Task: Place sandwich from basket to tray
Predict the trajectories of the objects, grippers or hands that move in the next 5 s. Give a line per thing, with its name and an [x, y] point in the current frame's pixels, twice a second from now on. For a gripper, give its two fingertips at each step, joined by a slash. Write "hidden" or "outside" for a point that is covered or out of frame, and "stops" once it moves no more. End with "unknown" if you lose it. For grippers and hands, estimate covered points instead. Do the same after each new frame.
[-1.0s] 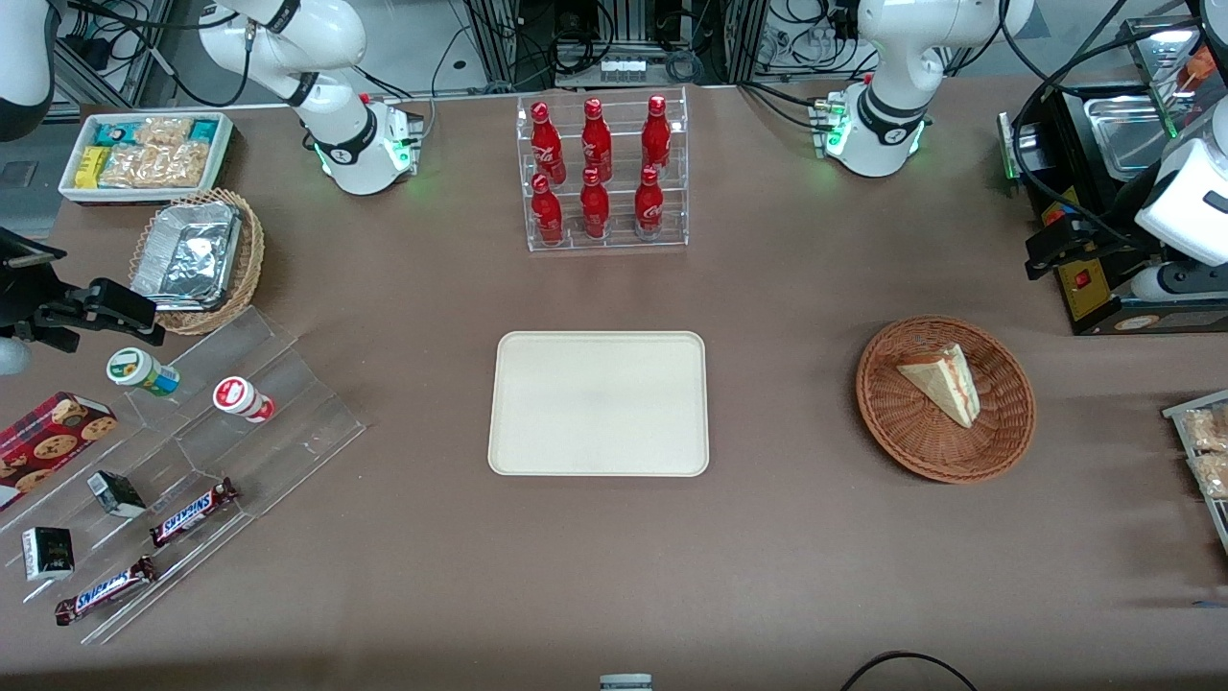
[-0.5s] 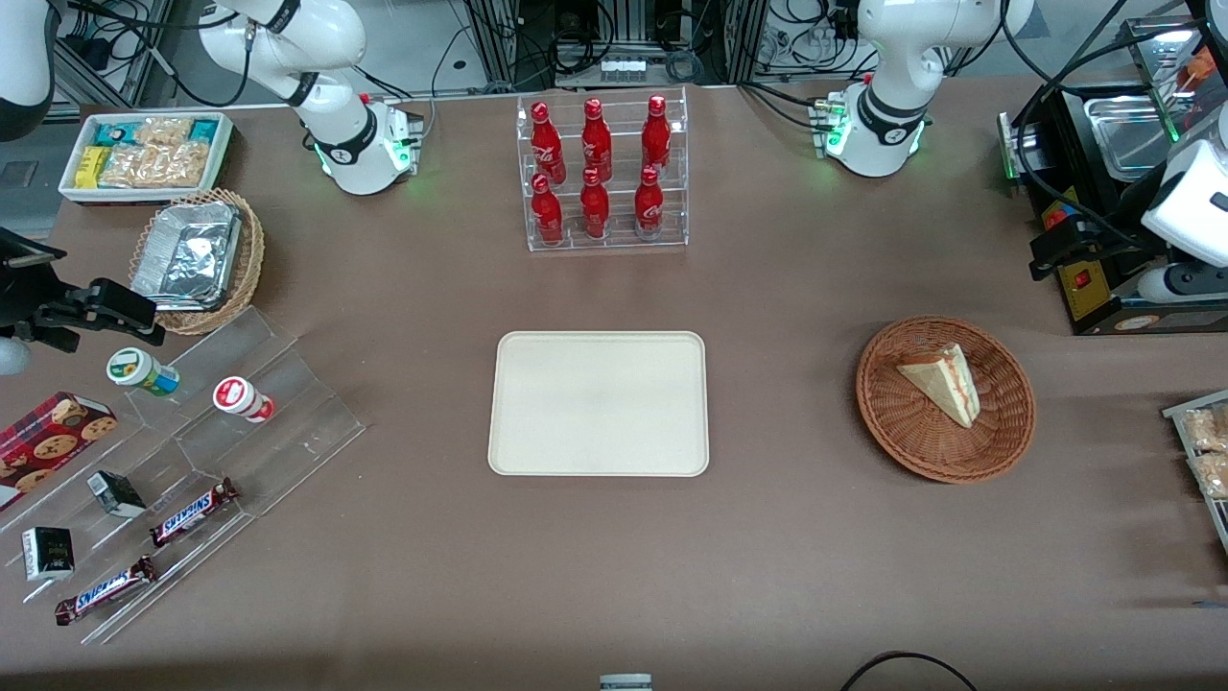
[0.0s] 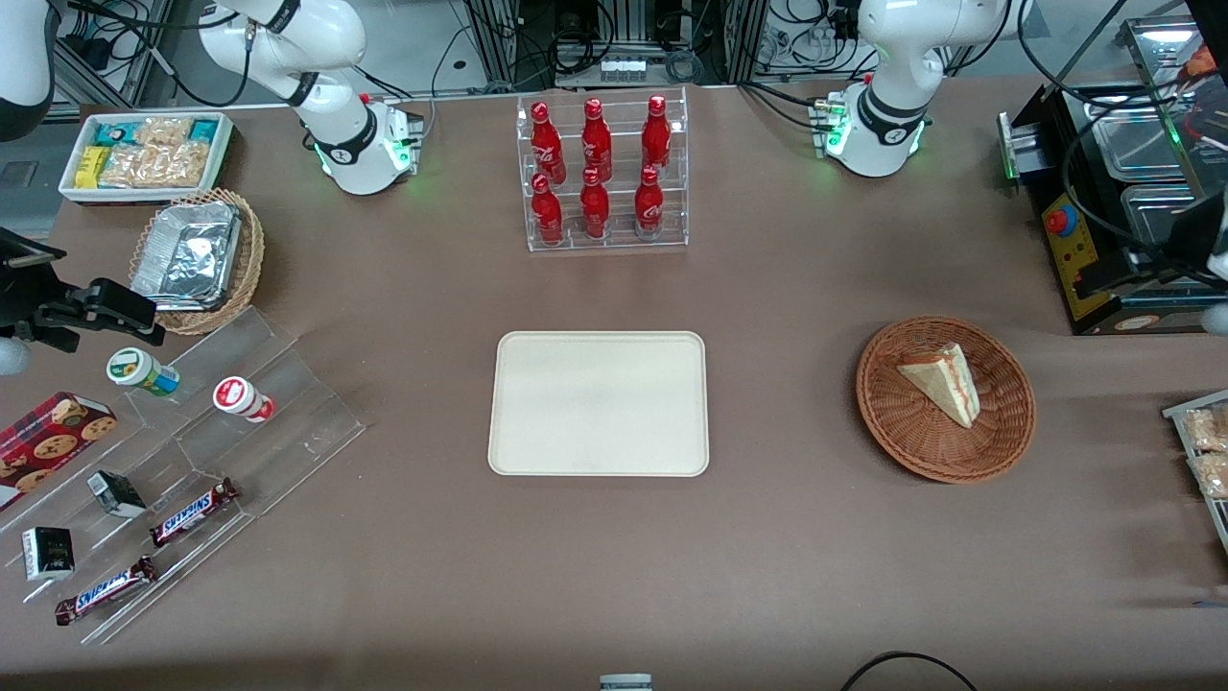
triangular sandwich: [944, 382] [944, 382] [944, 382] [944, 382] [944, 382] [944, 382] [949, 383] [957, 396] [866, 423] [734, 435] hidden
gripper: [1081, 291]/[1155, 276] [1047, 339]/[1101, 309] [997, 372]/[1033, 333] [967, 391]/[996, 351] [951, 395]/[980, 357] [917, 391]/[945, 357] [928, 380]/[942, 363] [946, 388]/[962, 373] [851, 403]/[869, 394] [723, 401]/[743, 398] [663, 395]/[682, 394]

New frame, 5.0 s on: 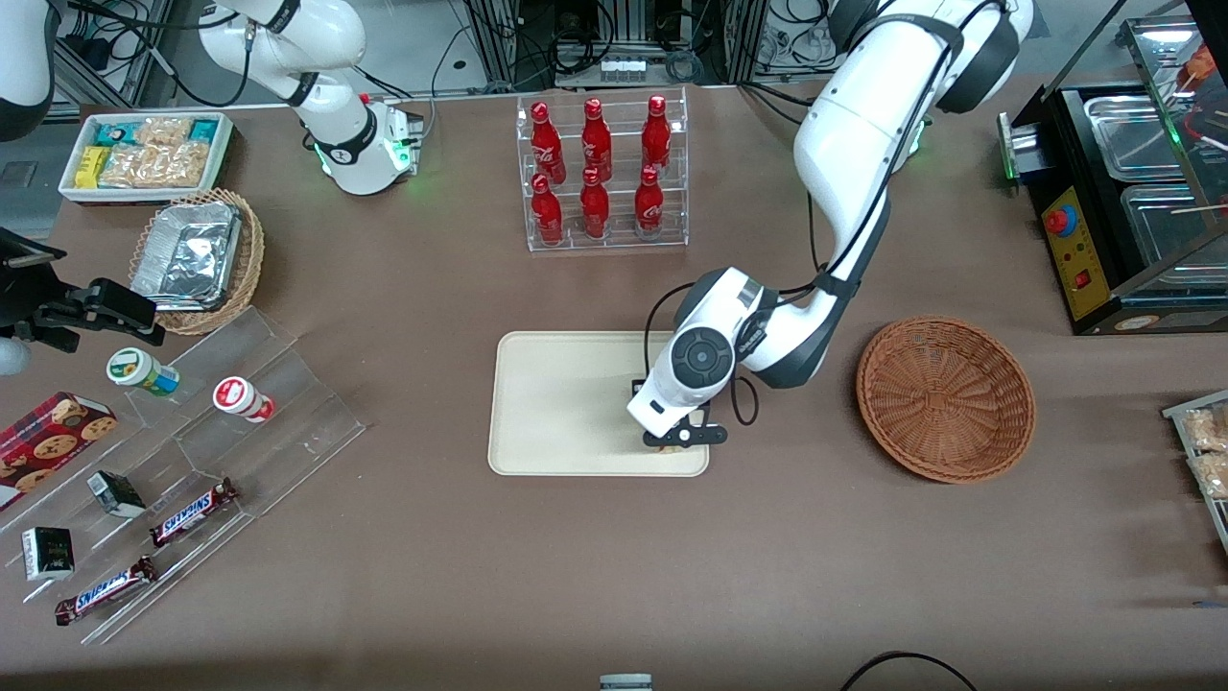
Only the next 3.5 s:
gripper: [661, 396]/[680, 395] [644, 395]/[663, 394] [639, 399]/[666, 396] [638, 403]/[669, 401] [633, 400]/[685, 397] [753, 397]/[815, 382] [878, 357]/[944, 338] [971, 281]/[1048, 269]

